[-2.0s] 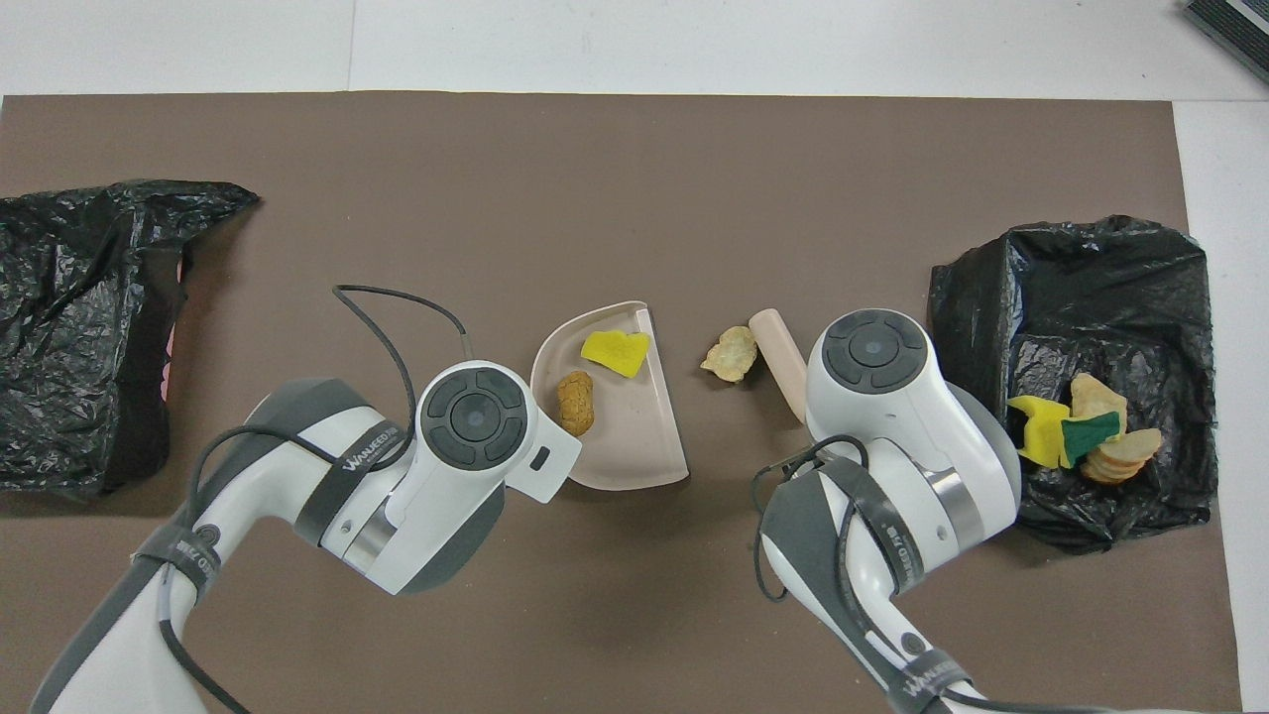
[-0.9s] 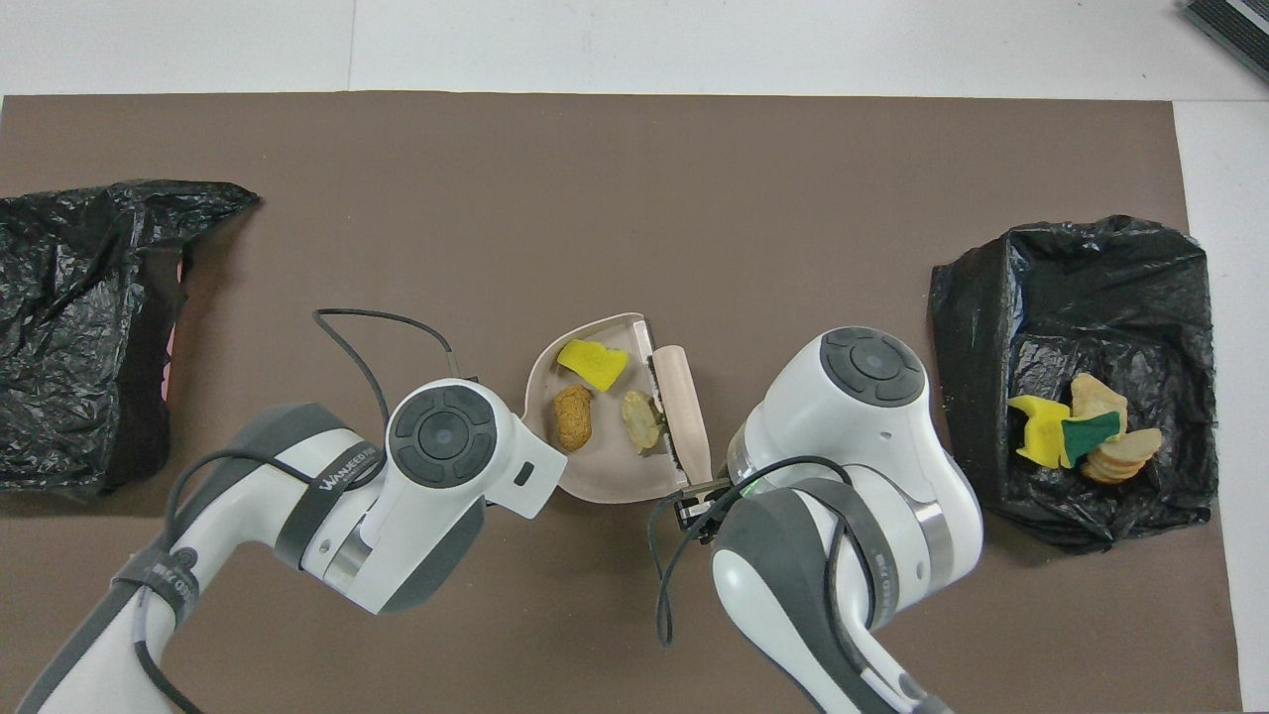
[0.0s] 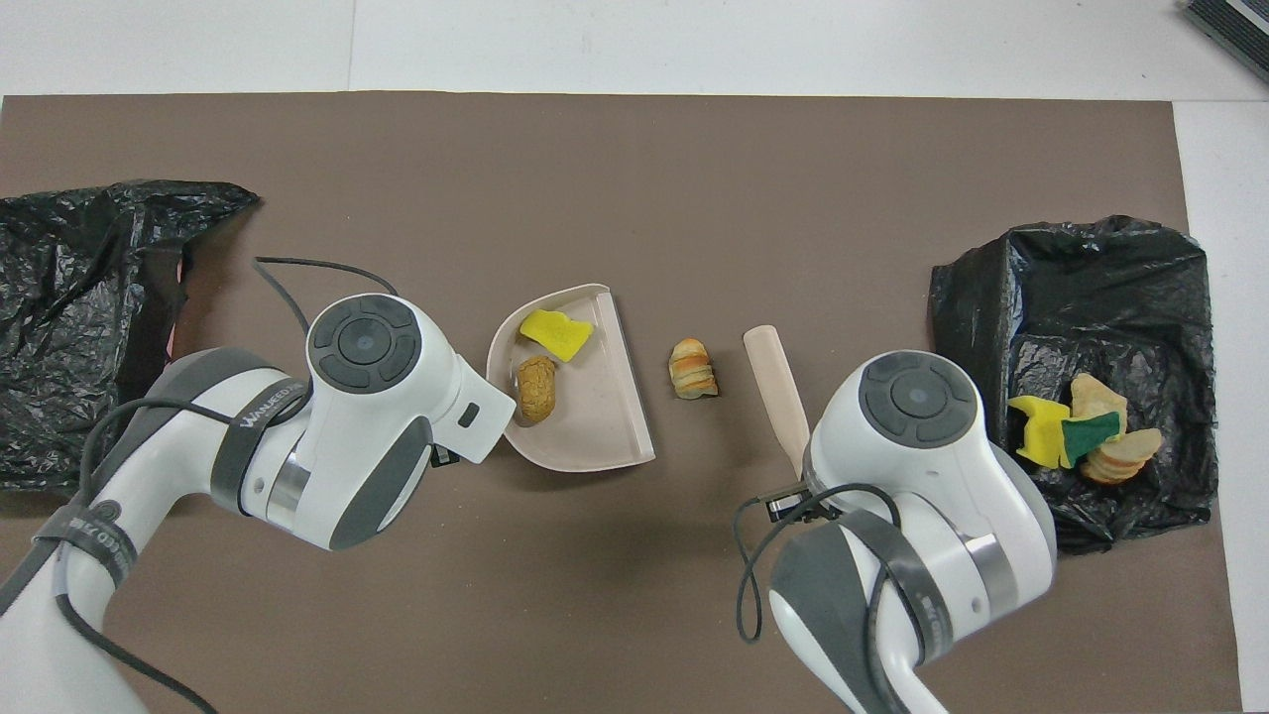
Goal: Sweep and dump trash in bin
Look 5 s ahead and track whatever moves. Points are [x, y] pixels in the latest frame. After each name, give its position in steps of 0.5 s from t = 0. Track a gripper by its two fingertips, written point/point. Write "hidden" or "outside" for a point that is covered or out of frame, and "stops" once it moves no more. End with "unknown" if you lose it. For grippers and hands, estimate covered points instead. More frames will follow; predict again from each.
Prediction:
beige dustpan: [559, 385] [577, 409] [579, 410] [546, 381] [502, 349] [423, 321] [197, 298] [90, 321] [0, 334] [2, 347] hidden
beige hand brush: [799, 440] [739, 442] [694, 459] [680, 506] [692, 546] [687, 575] [662, 587] stops
yellow sponge piece: [555, 333] [569, 359] [575, 361] [541, 335] [497, 307] [426, 275] [212, 251] [112, 272] [4, 284] hidden [4, 282]
brown nugget: [535, 389] [553, 407] [557, 411] [518, 388] [467, 362] [392, 335] [170, 314] [85, 331] hidden hidden hidden
small striped croissant: [692, 369] [680, 371] [649, 381] [574, 376] [520, 359] [447, 331] [229, 310] [123, 333] [8, 339] hidden [24, 362]
robot's left gripper: [447, 422]/[442, 397] [467, 451]/[461, 427] [484, 444]/[479, 420] [463, 423]/[458, 399] [382, 379]/[379, 354] [241, 335]/[239, 308] [52, 329]/[52, 299] outside outside outside outside
robot's right gripper: [828, 508]/[806, 514] [770, 496]/[751, 503] [678, 539]/[659, 544] [682, 554]/[661, 557] [707, 633]/[683, 633] [699, 660]/[676, 661] [675, 661]/[654, 662] [680, 656]/[644, 658] [708, 575]/[630, 574] [780, 470]/[699, 462] [902, 412]/[814, 400]

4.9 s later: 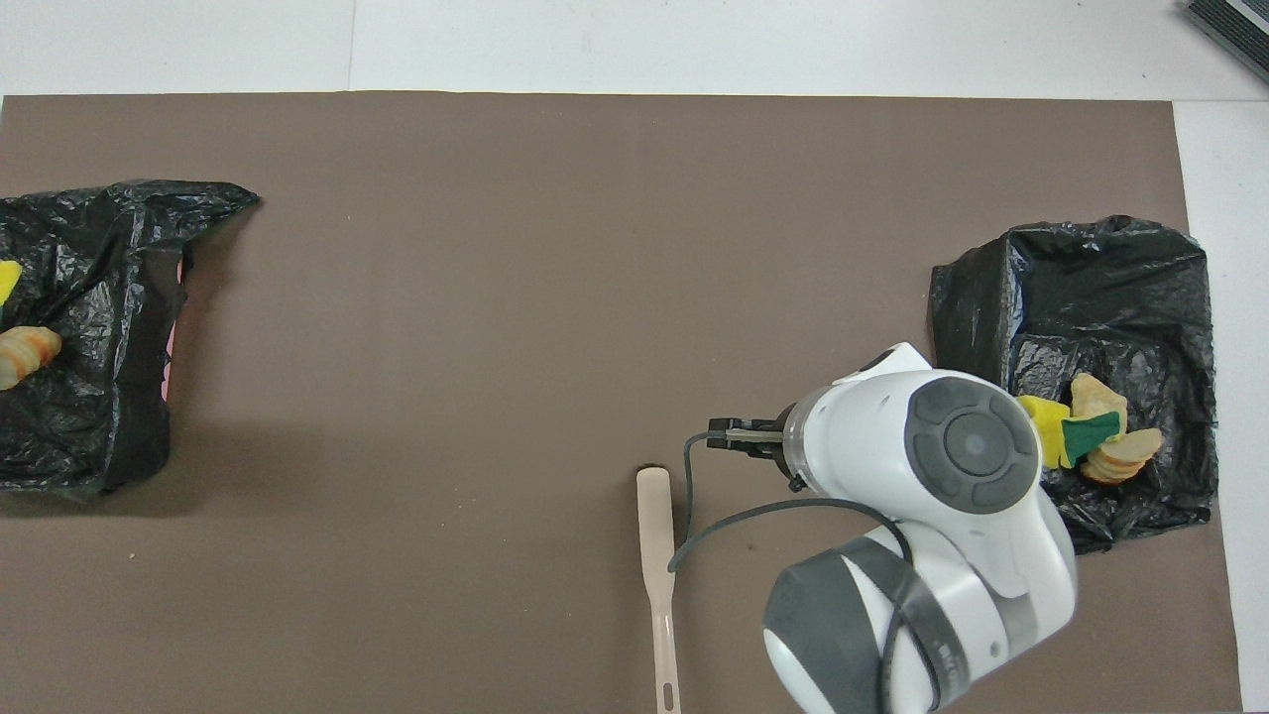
beige dustpan: hidden hidden hidden [60, 349] [204, 344] [346, 325] [496, 299] [542, 298] [608, 298] [618, 299] [636, 308]
small striped croissant: [22, 355] [34, 391] [34, 391] hidden hidden hidden hidden hidden [34, 391] stops
robot's left gripper: outside outside outside outside [157, 430]/[135, 409] [320, 431]/[293, 416] [444, 429]/[415, 419] [573, 394]/[547, 388] [602, 400]/[575, 395] [642, 408]/[617, 405] [645, 396]/[608, 395]
robot's right gripper: [868, 424]/[782, 414] [1073, 382]/[977, 364] outside/[1154, 360] outside/[1155, 361] outside/[1158, 369] stops

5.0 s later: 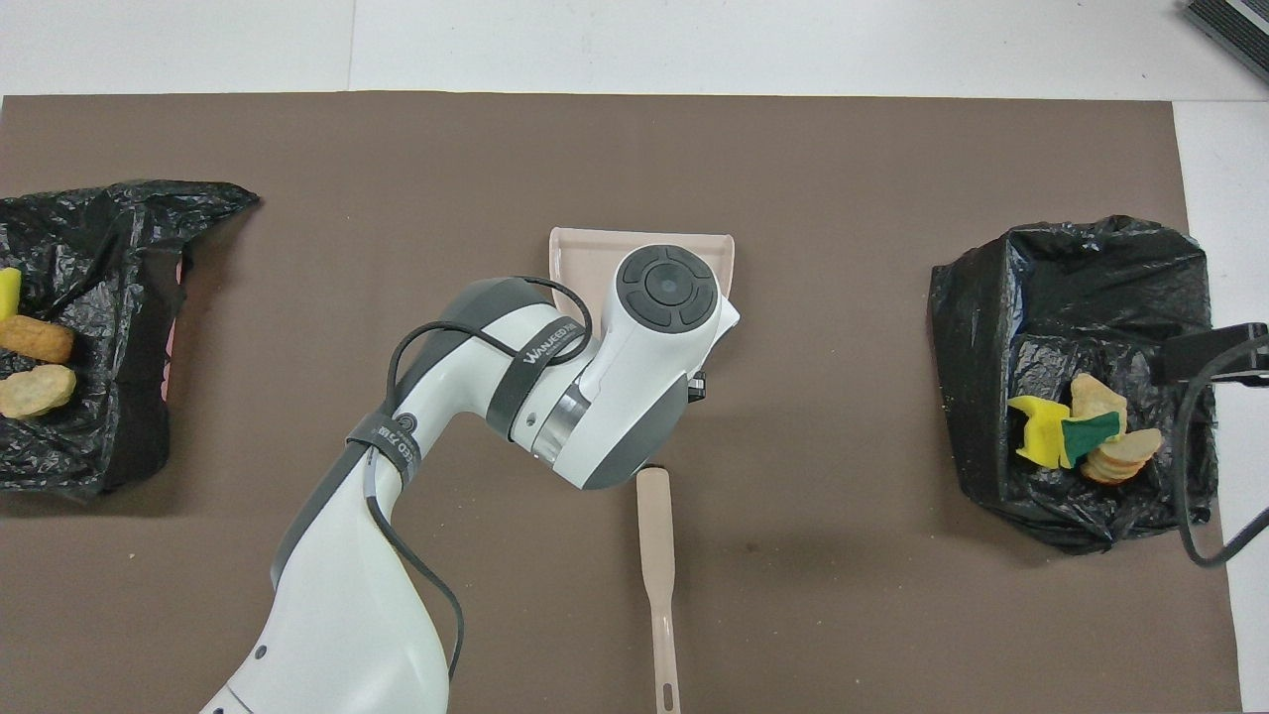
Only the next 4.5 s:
robot's left gripper: [647, 396]/[604, 395] [598, 343]/[519, 351] [459, 277]/[376, 291] [313, 261]/[226, 263] [207, 275]/[117, 271] [170, 309]/[73, 303] [141, 329]/[36, 322] stops
robot's right gripper: outside/[1160, 369] outside/[1160, 369] outside/[1160, 369] outside/[1160, 395] stops

